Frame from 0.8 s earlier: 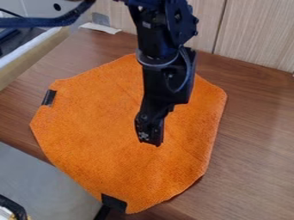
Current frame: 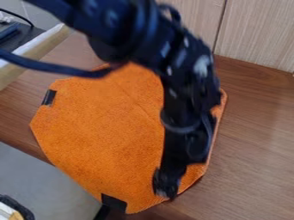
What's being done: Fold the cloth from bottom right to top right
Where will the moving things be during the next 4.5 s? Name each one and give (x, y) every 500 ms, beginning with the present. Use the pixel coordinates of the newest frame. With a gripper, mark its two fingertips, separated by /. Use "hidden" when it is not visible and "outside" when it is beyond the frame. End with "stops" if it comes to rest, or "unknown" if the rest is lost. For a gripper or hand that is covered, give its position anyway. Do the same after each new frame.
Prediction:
orange cloth: (130, 127) (129, 126) (129, 124) (128, 120) (126, 106) (122, 97) (119, 94) (118, 93) (118, 91) (118, 90)
black robot gripper: (163, 199)/(171, 187) (170, 203)/(177, 188) (175, 189)/(178, 182) (166, 166)/(170, 161) (156, 109)/(158, 105) (136, 74)/(138, 71) (124, 75)/(127, 72) (120, 81)/(125, 73) (121, 84)/(127, 64) (121, 58)/(127, 43)

